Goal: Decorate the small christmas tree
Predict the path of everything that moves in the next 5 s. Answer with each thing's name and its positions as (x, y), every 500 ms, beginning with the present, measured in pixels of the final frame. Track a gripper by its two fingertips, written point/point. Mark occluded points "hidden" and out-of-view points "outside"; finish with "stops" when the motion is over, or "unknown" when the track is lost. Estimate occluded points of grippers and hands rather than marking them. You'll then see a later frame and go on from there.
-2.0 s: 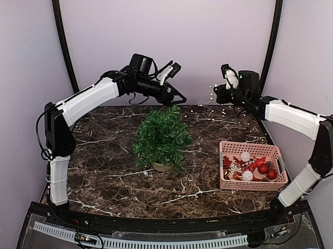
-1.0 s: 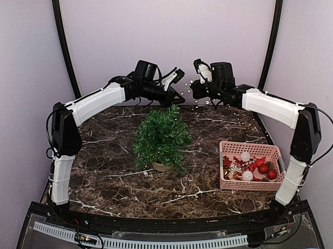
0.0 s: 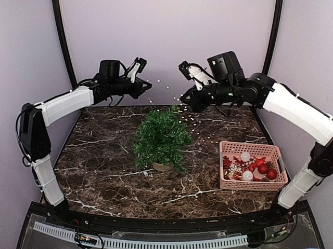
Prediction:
string of fairy lights: (184, 113) (183, 109) (184, 119) (187, 128) (188, 128) (189, 124) (194, 110) (208, 93) (214, 91) (216, 95) (222, 101)
robot's left gripper: (150, 86)/(151, 86) (139, 96)/(140, 96) (141, 96)/(141, 96) (141, 106)/(141, 106) (141, 106)/(141, 106) (141, 106)/(141, 106) (140, 99)/(141, 99) (138, 95)/(138, 95) (135, 92)/(135, 92) (130, 103)/(131, 103) (125, 109)/(129, 114)
robot's right gripper: (182, 100)/(182, 100) (188, 103)/(188, 103) (218, 101)/(224, 98) (212, 115)/(229, 118) (197, 110)/(210, 117) (183, 111)/(189, 115) (214, 90)/(214, 90) (256, 77)/(256, 77) (265, 72)/(265, 72) (270, 73)/(270, 73) (260, 72)/(260, 72)

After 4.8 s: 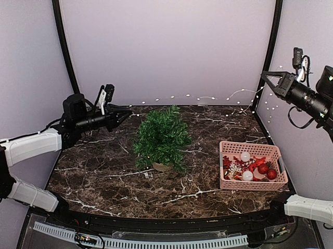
string of fairy lights: (219, 101) (228, 102) (229, 105) (224, 106) (223, 106) (221, 104) (215, 99) (209, 95) (205, 92) (202, 90) (201, 99)
small green christmas tree: (162, 139) (162, 139) (162, 139) (162, 139) (162, 139) (162, 139) (162, 139) (161, 138) (156, 136) (149, 133) (149, 133)
robot's left gripper: (129, 110)/(131, 112) (116, 114)/(123, 120) (107, 118)/(114, 119) (121, 123)/(125, 118) (138, 103)/(146, 105) (148, 110)/(148, 110) (142, 94)/(142, 94) (130, 88)/(130, 88) (124, 77)/(124, 77) (122, 88)/(122, 88) (121, 102)/(121, 102)
robot's right gripper: (261, 74)/(261, 74) (259, 71)/(259, 71) (258, 74)/(258, 74) (253, 81)/(253, 81) (250, 82)/(250, 82) (250, 82)/(250, 82) (249, 79)/(249, 79) (252, 78)/(252, 78) (252, 78)/(252, 78) (253, 79)/(253, 79) (249, 89)/(249, 89)

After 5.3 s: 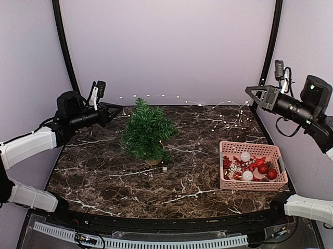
string of fairy lights: (200, 105) (199, 117) (196, 128) (193, 138) (189, 148) (188, 151) (188, 147) (192, 132) (188, 126) (179, 118) (174, 115)
robot's left gripper: (121, 107)/(122, 108) (119, 118)/(121, 119) (116, 132)/(117, 133) (118, 140)/(120, 141) (118, 144)/(119, 145) (115, 141)/(116, 141) (121, 145)/(123, 146) (123, 140)/(129, 147) (113, 136)/(122, 143) (114, 110)/(125, 112) (136, 100)/(144, 102)
robot's right gripper: (247, 89)/(247, 89) (247, 93)/(247, 93) (242, 118)/(242, 118) (233, 144)/(233, 144) (237, 141)/(237, 141) (241, 139)/(241, 139) (241, 141)/(241, 141) (243, 119)/(243, 119) (232, 105)/(232, 105) (212, 85)/(212, 85) (185, 77)/(185, 77)

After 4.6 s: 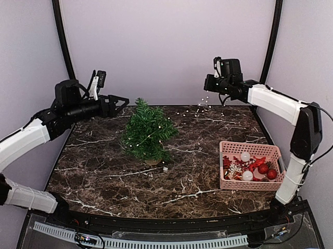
string of fairy lights: (177, 116) (173, 115) (176, 106) (193, 106) (199, 109) (199, 108) (200, 105) (199, 110) (198, 120) (199, 121) (197, 125)
robot's left gripper: (118, 100)/(128, 101) (135, 98)/(142, 101) (136, 94)/(143, 99) (155, 112)/(161, 121) (163, 120)/(171, 130) (169, 118)/(175, 124) (170, 122)/(170, 123) (160, 133)/(160, 133) (166, 143)/(167, 143) (183, 133)/(183, 133) (187, 134)/(188, 134)
robot's right gripper: (206, 82)/(206, 82) (184, 77)/(184, 77) (183, 51)/(183, 51) (204, 49)/(204, 49) (215, 53)/(215, 53) (214, 54)/(214, 54) (218, 56)/(218, 56) (219, 65)/(219, 65) (221, 79)/(221, 79) (226, 84)/(226, 84) (223, 88)/(223, 88)

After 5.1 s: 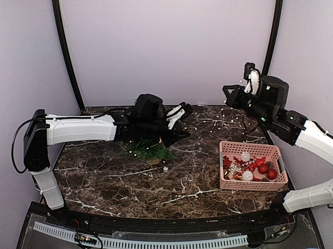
string of fairy lights: (197, 127) (192, 112) (191, 112) (189, 111) (185, 109) (185, 108) (186, 107) (188, 109) (194, 125) (197, 134) (197, 134)
robot's left gripper: (188, 132)/(189, 135) (176, 112)/(185, 126) (156, 106)/(169, 123) (148, 91)/(163, 103) (138, 89)/(147, 93) (137, 114)/(142, 117) (142, 118)/(145, 119) (143, 119)/(143, 119) (141, 135)/(141, 135) (151, 147)/(151, 147) (159, 149)/(160, 149)
robot's right gripper: (224, 88)/(224, 88) (222, 84)/(222, 84) (232, 86)/(232, 86) (238, 93)/(238, 93) (223, 90)/(223, 90) (224, 88)/(224, 88) (224, 88)/(224, 88) (228, 85)/(228, 85) (239, 95)/(239, 95) (242, 109)/(242, 109) (235, 108)/(235, 108)

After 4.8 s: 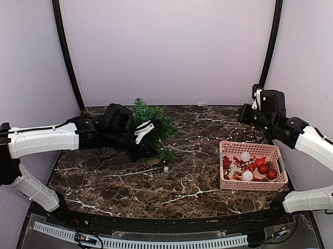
string of fairy lights: (198, 137) (197, 129) (190, 124) (188, 120) (184, 116) (175, 112) (166, 116) (166, 115) (167, 110) (172, 99) (172, 98)
robot's left gripper: (156, 152)/(157, 152) (164, 146)/(165, 146) (163, 144)/(165, 147) (150, 134)/(160, 145) (137, 125)/(150, 136) (138, 80)/(153, 84) (164, 93)/(172, 96) (165, 92)/(174, 96) (168, 97)/(169, 97) (154, 81)/(155, 81) (146, 78)/(147, 78)
robot's right gripper: (239, 110)/(239, 110) (228, 100)/(228, 100) (217, 99)/(217, 99) (209, 97)/(209, 97) (205, 91)/(205, 91) (191, 80)/(191, 80) (181, 71)/(181, 71) (178, 72)/(178, 72) (190, 74)/(190, 74) (223, 87)/(223, 87) (236, 89)/(236, 89)

